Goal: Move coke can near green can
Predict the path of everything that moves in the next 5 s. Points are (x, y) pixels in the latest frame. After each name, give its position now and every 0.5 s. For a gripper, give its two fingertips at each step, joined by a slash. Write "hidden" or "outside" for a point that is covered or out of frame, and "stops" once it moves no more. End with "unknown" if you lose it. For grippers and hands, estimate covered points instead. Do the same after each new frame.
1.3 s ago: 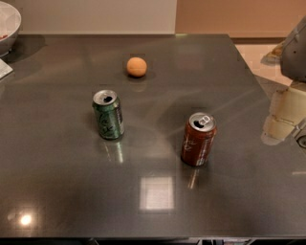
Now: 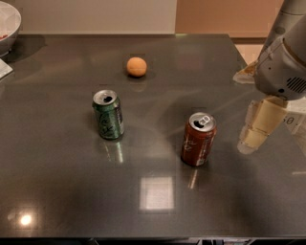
red coke can: (198, 139) (198, 139) (198, 139) (198, 140) (197, 141) (175, 130) (157, 124) (150, 124) (146, 122) (145, 121) (144, 120)
robot gripper with beige fingers: (243, 151)/(234, 78) (226, 159)/(216, 87) (209, 167)/(198, 95) (199, 158)/(192, 108) (188, 148)/(186, 121) (166, 137)/(163, 111) (147, 132)/(145, 105) (140, 131)/(138, 105) (136, 129)/(135, 103) (140, 137)/(135, 94) (144, 144)/(135, 84)

